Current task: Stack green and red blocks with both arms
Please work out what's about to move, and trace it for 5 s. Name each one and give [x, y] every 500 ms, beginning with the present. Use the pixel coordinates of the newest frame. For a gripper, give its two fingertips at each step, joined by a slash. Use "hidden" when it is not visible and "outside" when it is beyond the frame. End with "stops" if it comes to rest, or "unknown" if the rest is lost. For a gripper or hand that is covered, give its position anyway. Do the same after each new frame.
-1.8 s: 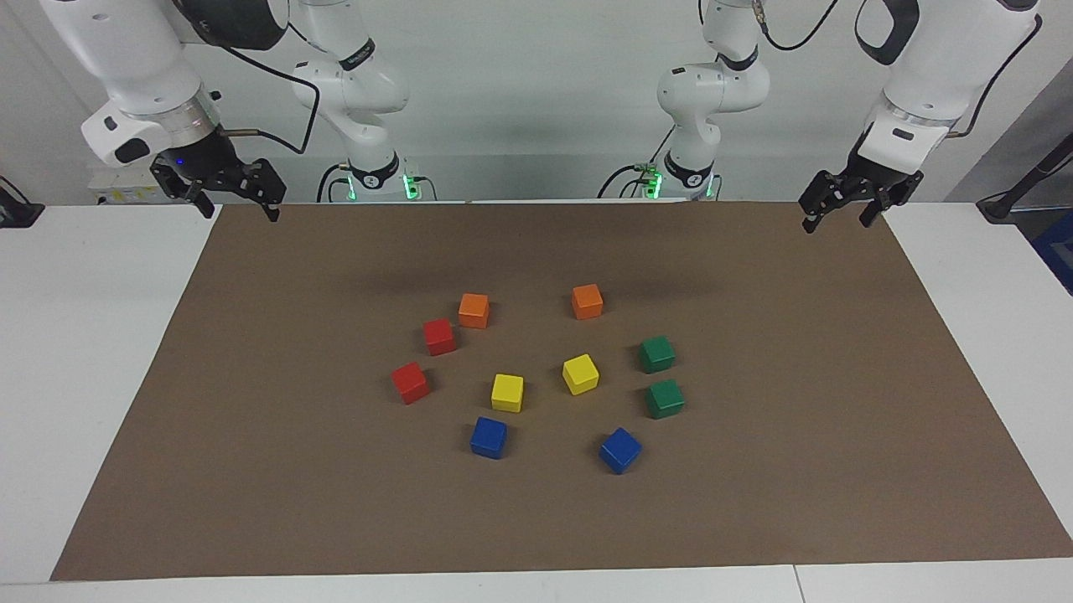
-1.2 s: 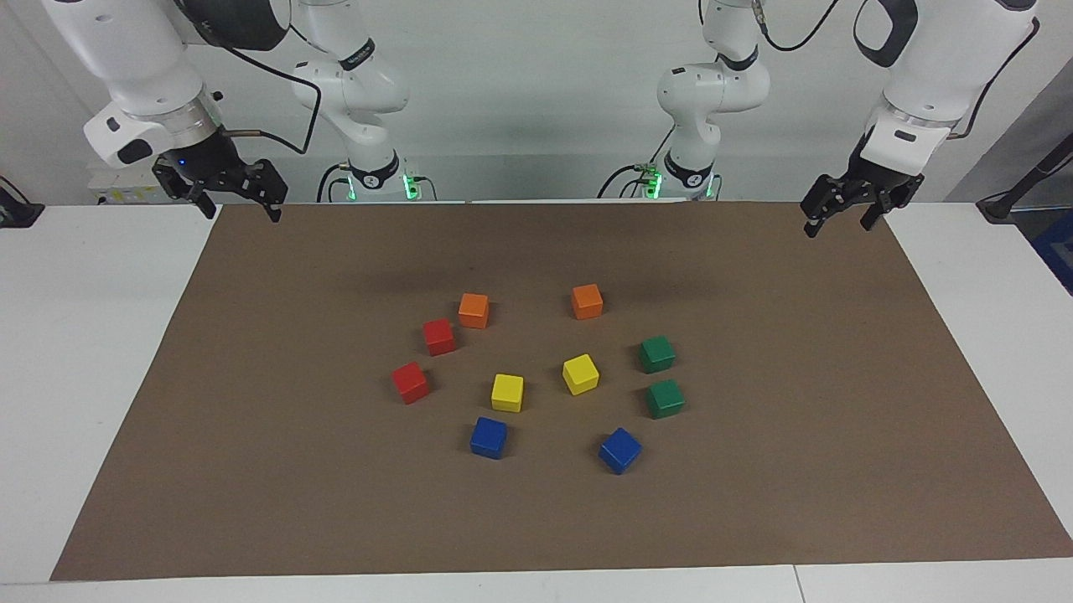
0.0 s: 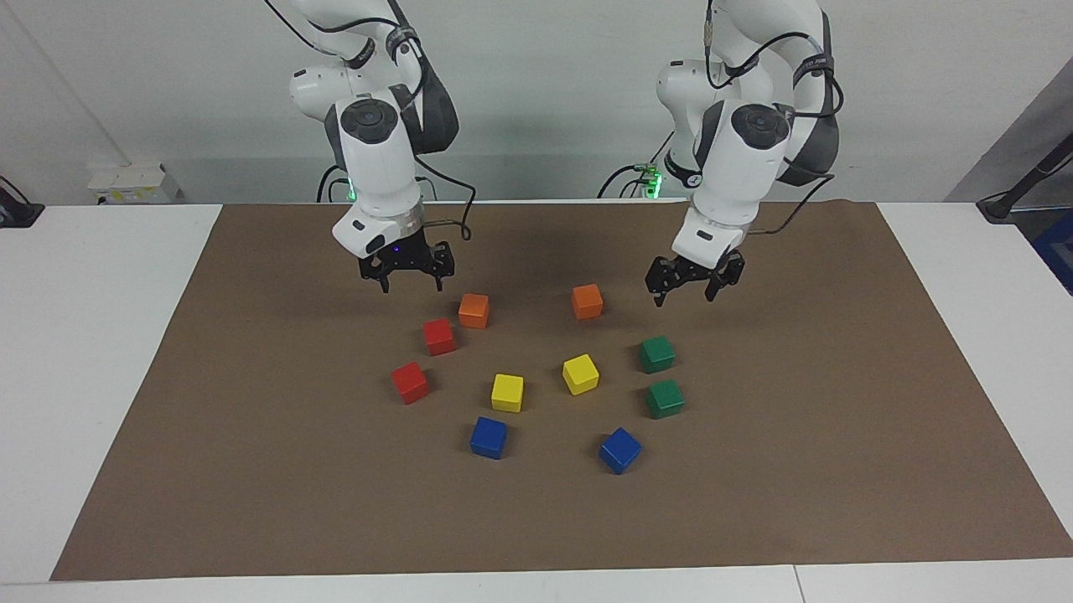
red cube: [439, 337] [439, 337] [439, 337] [439, 337] [440, 337] [419, 338] [350, 344] [289, 360] [285, 363] [287, 366] [290, 371]
green cube: [657, 353] [657, 353] [657, 353] [657, 353] [656, 354] [692, 353] [800, 342] [861, 336] [848, 347] [842, 353] [840, 353]
robot's left gripper: [661, 304]/[708, 299] [641, 333]/[683, 324] [629, 348]/[670, 339] [629, 355]/[669, 345] [634, 359]/[659, 353] [649, 362]/[673, 356] [794, 341]/[820, 337] [838, 334]/[862, 330] [826, 351]/[850, 350] [825, 354]/[849, 353] [820, 353]/[864, 354]
robot's right gripper: [388, 290]/[438, 288] [396, 315]/[444, 308] [404, 333]/[450, 326] [419, 335]/[464, 327] [421, 338]/[464, 331] [421, 339]/[446, 336] [331, 345]/[361, 342] [273, 361]/[303, 361] [274, 363]/[302, 362] [276, 367]/[304, 367] [278, 371]/[306, 371]

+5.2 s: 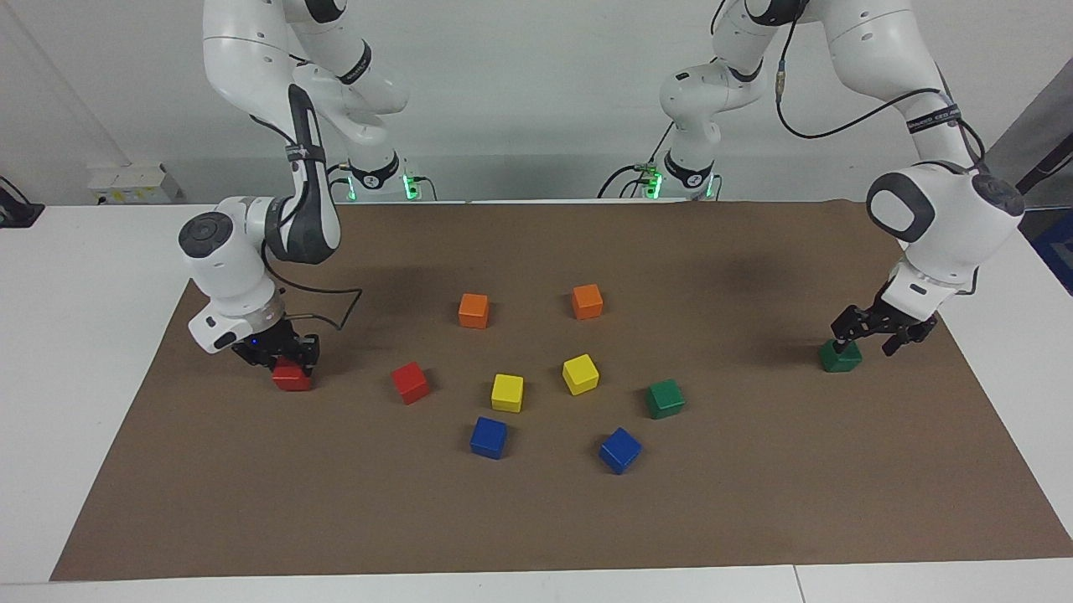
red cube: [411, 382] [411, 382] [411, 382] [411, 382] [411, 382] [411, 382] [411, 382] [410, 383] [355, 375] [291, 373] [273, 371]
green cube: [666, 399] [666, 399] [666, 399] [666, 399] [667, 400] [684, 395] [719, 385] [787, 366] [854, 349] stops
robot's left gripper: [841, 351]/[887, 352] [755, 364]/[800, 360] [672, 386]/[719, 382] [662, 405]/[708, 399] [654, 413]/[698, 405] [656, 415]/[682, 410] [669, 415]/[695, 408] [778, 376]/[807, 373] [845, 358]/[873, 358] stops
robot's right gripper: [280, 373]/[307, 373] [275, 375]/[310, 375] [274, 371]/[322, 370] [316, 361]/[366, 358] [377, 356]/[426, 348] [384, 370]/[432, 357] [387, 376]/[434, 364] [397, 382]/[425, 375] [344, 372]/[374, 367] [262, 363]/[294, 361] [266, 367]/[296, 366]

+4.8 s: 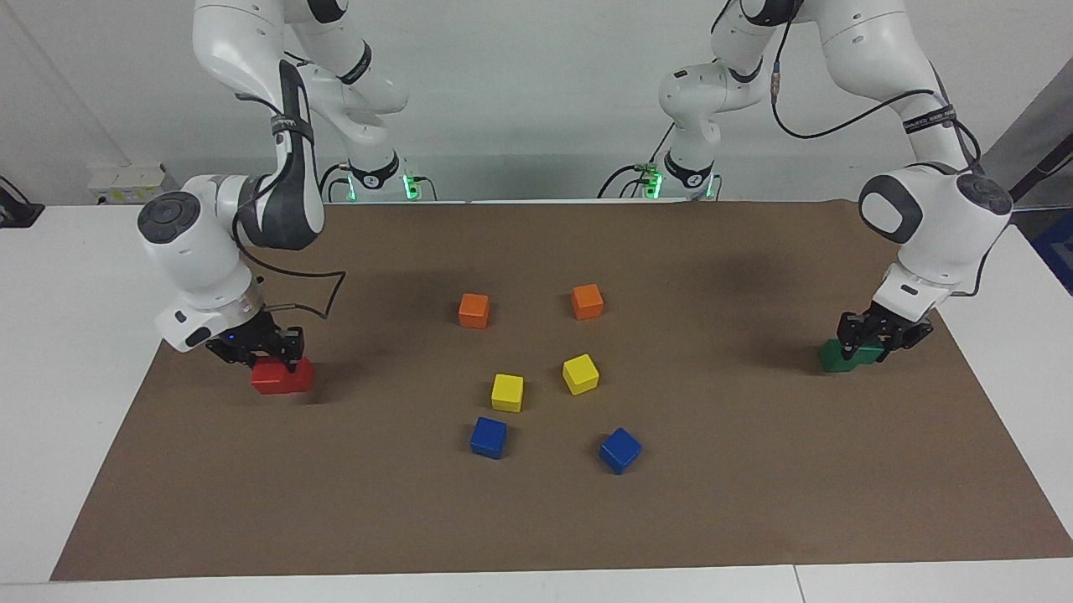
robot's left gripper: [850, 357]/[879, 358] [847, 360]/[875, 361] [845, 358]/[872, 358] [846, 357]/[873, 357] [836, 354]/[877, 355] [846, 349]/[893, 350] [866, 340]/[917, 342] [856, 289]/[910, 288] [849, 242]/[902, 240] [825, 219]/[879, 218] [818, 217]/[870, 215]
robot's right gripper: [260, 370]/[291, 368] [266, 360]/[296, 359] [267, 354]/[296, 353] [270, 355]/[299, 354] [270, 355]/[299, 354] [260, 353]/[306, 352] [259, 352]/[310, 351] [254, 286]/[313, 285] [249, 214]/[311, 213] stops

